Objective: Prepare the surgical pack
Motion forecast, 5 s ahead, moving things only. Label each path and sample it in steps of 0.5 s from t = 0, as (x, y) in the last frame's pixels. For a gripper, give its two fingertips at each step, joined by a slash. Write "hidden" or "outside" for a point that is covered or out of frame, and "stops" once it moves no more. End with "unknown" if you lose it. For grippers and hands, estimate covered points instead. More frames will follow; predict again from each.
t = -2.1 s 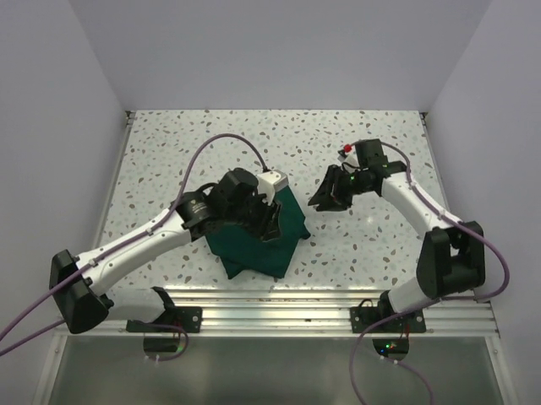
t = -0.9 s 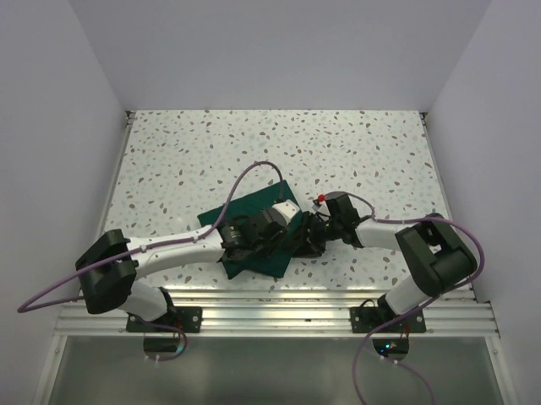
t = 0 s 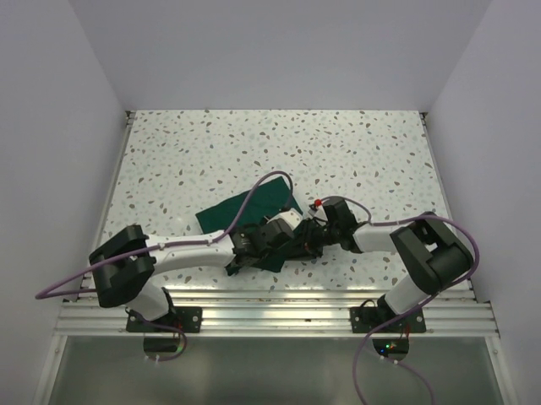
dark green surgical drape: (253, 224) (252, 221) (250, 218) (250, 218) (250, 218) (249, 218) (252, 221) (258, 224) (260, 225) (260, 225) (264, 225)
left gripper: (286, 256)/(295, 249) (293, 250)/(301, 243) (301, 244)/(308, 238) (302, 244)/(308, 237) (299, 243)/(306, 235) (296, 238)/(303, 231) stops
right gripper: (294, 246)/(298, 256) (298, 240)/(302, 250) (302, 235)/(307, 244) (300, 234)/(305, 243) (297, 231)/(301, 240) (295, 225)/(298, 233) (294, 229)/(297, 237) (293, 237)/(297, 246) (287, 244)/(293, 253) (279, 244)/(285, 253) (279, 241)/(285, 251)

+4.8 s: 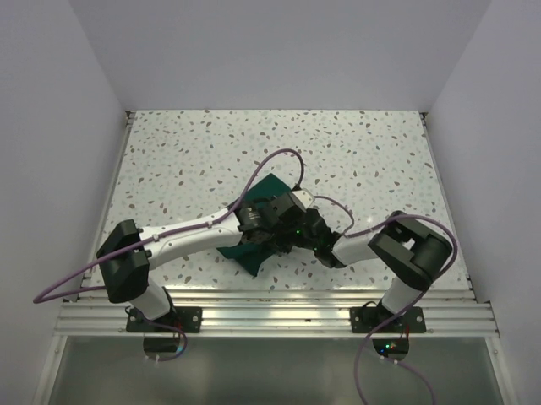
dark green surgical drape: (260, 224) (268, 226) (270, 226) (270, 226) (270, 226) (271, 228) (274, 230) stops
left gripper: (293, 239)/(303, 231) (297, 237)/(306, 229) (298, 237)/(309, 229) (298, 237)/(308, 229) (296, 238)/(306, 231) (290, 244)/(300, 237) (282, 252)/(292, 244) (268, 244)/(279, 237) (271, 262)/(280, 256) stops
right gripper: (275, 242)/(280, 251) (286, 240)/(292, 250) (296, 241)/(302, 249) (293, 242)/(299, 249) (293, 235)/(298, 242) (300, 235)/(306, 244) (314, 233)/(319, 238) (306, 211)/(312, 215) (305, 219)/(310, 223) (306, 210)/(311, 214) (305, 217)/(310, 221)

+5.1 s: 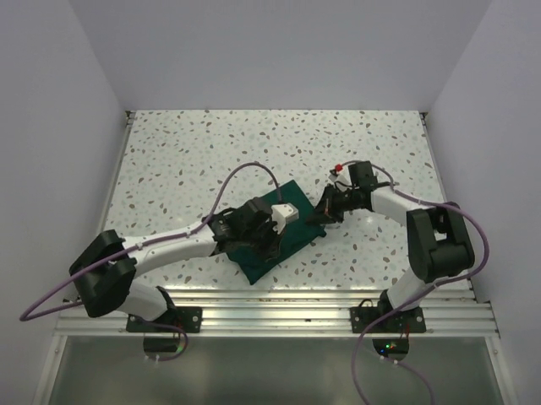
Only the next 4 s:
dark green surgical drape: (274, 232) (271, 227) (271, 227) (271, 227) (271, 227) (271, 227) (271, 227) (267, 220) (258, 202)
left gripper: (268, 261)/(277, 256) (258, 263)/(266, 259) (249, 239)/(257, 234) (238, 238)/(246, 233) (236, 239)/(245, 234) (230, 234)/(238, 229) (216, 219)/(224, 214) (205, 220)/(214, 217) (203, 223)/(213, 221)
right gripper: (305, 220)/(310, 224) (308, 224)/(312, 227) (290, 234)/(295, 236) (290, 229)/(294, 231) (282, 235)/(286, 238) (286, 256)/(292, 258) (291, 272)/(297, 273) (278, 259)/(287, 261) (284, 247)/(297, 248)

